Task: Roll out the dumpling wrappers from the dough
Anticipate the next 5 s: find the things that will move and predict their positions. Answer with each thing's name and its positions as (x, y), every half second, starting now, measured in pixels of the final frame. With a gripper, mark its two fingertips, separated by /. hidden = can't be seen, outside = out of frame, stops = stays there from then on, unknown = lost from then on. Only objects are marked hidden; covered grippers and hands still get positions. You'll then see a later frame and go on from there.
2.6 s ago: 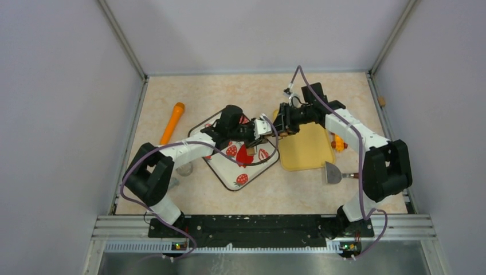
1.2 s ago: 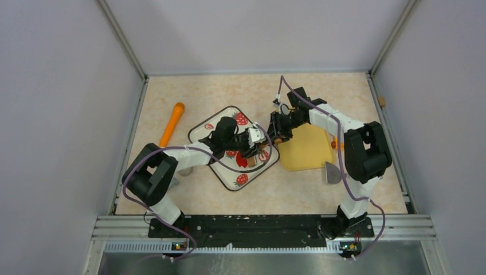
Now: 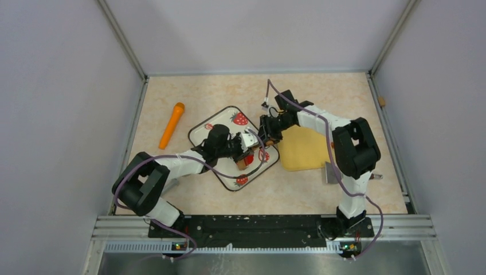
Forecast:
wooden roller: (254, 153) (249, 153) (252, 149) (261, 150) (270, 145) (270, 142) (260, 148) (257, 149) (253, 150) (249, 148) (255, 147)
robot's left gripper: (253, 149)/(254, 153) (246, 150)/(248, 154) (248, 143)/(250, 147) (259, 145)/(260, 149) (269, 142)/(271, 146) (270, 139)/(271, 143) (258, 142)/(260, 146) (257, 145)/(259, 148) (250, 147)/(252, 150) (242, 150)/(245, 153) (251, 144)/(253, 147)
robot's right gripper: (254, 146)/(258, 147) (247, 148)/(251, 149) (249, 140)/(252, 141) (260, 143)/(264, 144) (269, 140)/(273, 141) (268, 136)/(272, 137) (257, 139)/(261, 139) (257, 142)/(260, 143) (251, 144)/(254, 145) (241, 147)/(245, 147) (250, 141)/(253, 141)

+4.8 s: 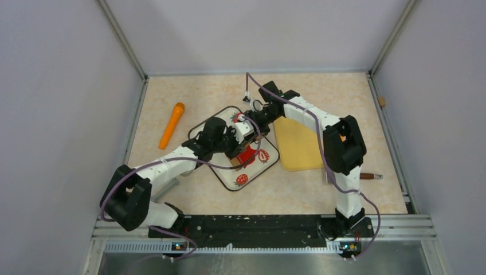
wooden roller: (248, 147) (255, 148) (254, 150) (250, 149) (246, 148) (258, 143) (255, 144) (249, 147) (253, 147) (257, 152) (251, 155)
robot's left gripper: (244, 146)/(246, 150) (256, 146)/(258, 149) (253, 148)/(256, 151) (248, 152)/(250, 155) (242, 149)/(245, 152) (256, 140)/(258, 143) (252, 141)/(254, 144) (245, 144)/(247, 147) (251, 144)/(253, 147) (255, 149)/(257, 152) (248, 154)/(250, 157)
robot's right gripper: (243, 143)/(246, 143) (255, 143)/(259, 143) (253, 145)/(257, 145) (248, 149)/(251, 149) (242, 145)/(245, 144) (255, 136)/(259, 137) (254, 138)/(257, 139) (246, 140)/(249, 141) (250, 139)/(253, 140) (255, 145)/(259, 145) (248, 149)/(251, 149)

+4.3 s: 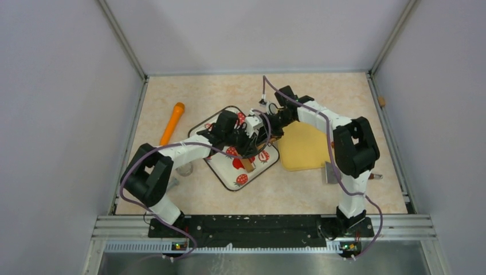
wooden roller: (260, 150) (254, 154) (246, 154) (253, 155) (260, 152) (266, 150) (264, 152) (263, 154) (265, 152) (268, 148) (264, 145)
white strawberry-print tray: (234, 148) (234, 148) (234, 148) (234, 148) (234, 148) (234, 148) (234, 148) (234, 148) (237, 145) (241, 142) (240, 141)
robot's left gripper: (257, 148)/(259, 151) (250, 153)/(252, 156) (243, 150)/(247, 158) (249, 149)/(252, 160) (255, 150)/(256, 155) (267, 146)/(268, 151) (264, 148)/(265, 153) (255, 155)/(257, 160) (263, 150)/(264, 155) (266, 147)/(268, 152) (260, 143)/(262, 148)
robot's right gripper: (256, 144)/(260, 144) (250, 148)/(253, 148) (242, 148)/(246, 148) (250, 145)/(254, 145) (257, 144)/(261, 145) (267, 141)/(271, 141) (265, 142)/(268, 142) (256, 149)/(260, 149) (263, 144)/(267, 144) (266, 141)/(270, 141) (259, 137)/(263, 137)

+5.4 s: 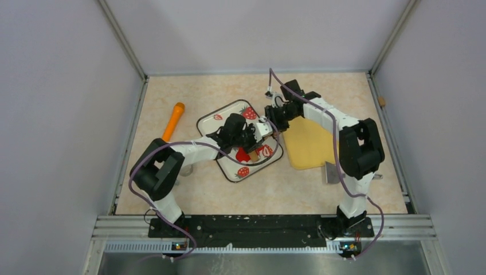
wooden roller: (265, 143) (271, 138) (265, 135) (262, 110) (258, 124) (253, 135) (254, 135) (256, 137) (258, 141) (258, 145) (259, 148)
robot's left gripper: (261, 142)/(263, 146) (269, 137)/(270, 141) (260, 130)/(265, 141) (224, 133)/(235, 138) (213, 134)/(222, 132) (208, 140)/(218, 137) (209, 140)/(218, 137) (210, 139)/(218, 136) (213, 137)/(215, 137) stops
robot's right gripper: (261, 136)/(265, 136) (269, 132)/(273, 132) (260, 128)/(264, 128) (263, 105)/(265, 101) (259, 135)/(257, 130) (258, 139)/(256, 133) (260, 142)/(258, 137) (262, 145)/(259, 140) (263, 148)/(260, 143) (263, 153)/(260, 148) (263, 156)/(261, 150)

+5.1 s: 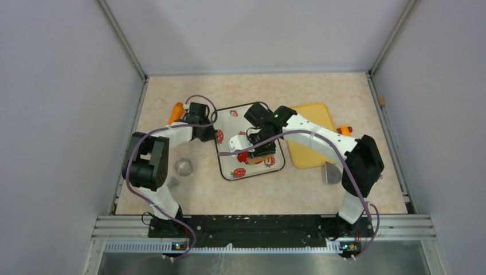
wooden roller: (259, 148) (263, 155) (266, 150) (271, 135) (268, 142) (266, 144) (260, 148) (254, 150) (250, 143) (268, 143) (264, 143)
robot's left gripper: (215, 136)/(215, 136) (215, 136)/(215, 136) (216, 138)/(216, 138) (216, 139)/(216, 139) (217, 139)/(217, 139) (217, 139)/(217, 139) (216, 140)/(216, 140) (216, 140)/(216, 140) (212, 142)/(220, 138) (238, 124)/(246, 131) (266, 140)/(267, 144)
robot's right gripper: (263, 156)/(261, 151) (266, 163)/(264, 157) (263, 145)/(263, 139) (270, 135)/(273, 136) (270, 137)/(273, 138) (270, 140)/(273, 141) (261, 143)/(264, 144) (253, 145)/(256, 145) (251, 138)/(253, 136) (271, 138)/(274, 138) (269, 135)/(271, 136)

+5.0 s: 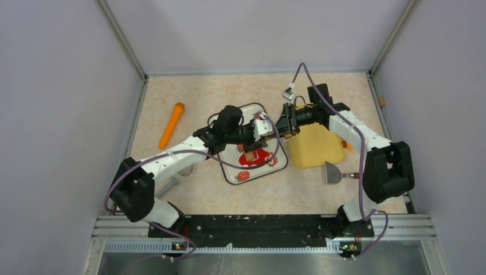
wooden roller: (264, 143) (239, 135) (197, 129) (194, 130) (193, 131) (195, 137) stops
metal ring cutter: (184, 167) (184, 167) (184, 167) (184, 167) (184, 167) (184, 167) (184, 167) (184, 167) (184, 167) (183, 164) (211, 149)
robot's left gripper: (266, 140)/(267, 145) (250, 136)/(252, 141) (194, 132)/(198, 133) (189, 129)/(194, 130) (191, 135)/(199, 136) (176, 121)/(197, 122) (170, 133)/(192, 135) (175, 158)/(184, 161) (173, 164)/(179, 167) (177, 162)/(177, 162) (205, 143)/(205, 143)
robot's right gripper: (269, 135)/(271, 136) (289, 121)/(298, 126) (301, 141)/(317, 141) (301, 142)/(317, 141) (303, 142)/(319, 141) (304, 141)/(320, 138) (303, 138)/(318, 135) (307, 132)/(321, 131) (307, 132)/(321, 131) (307, 133)/(320, 131) (296, 135)/(305, 133)

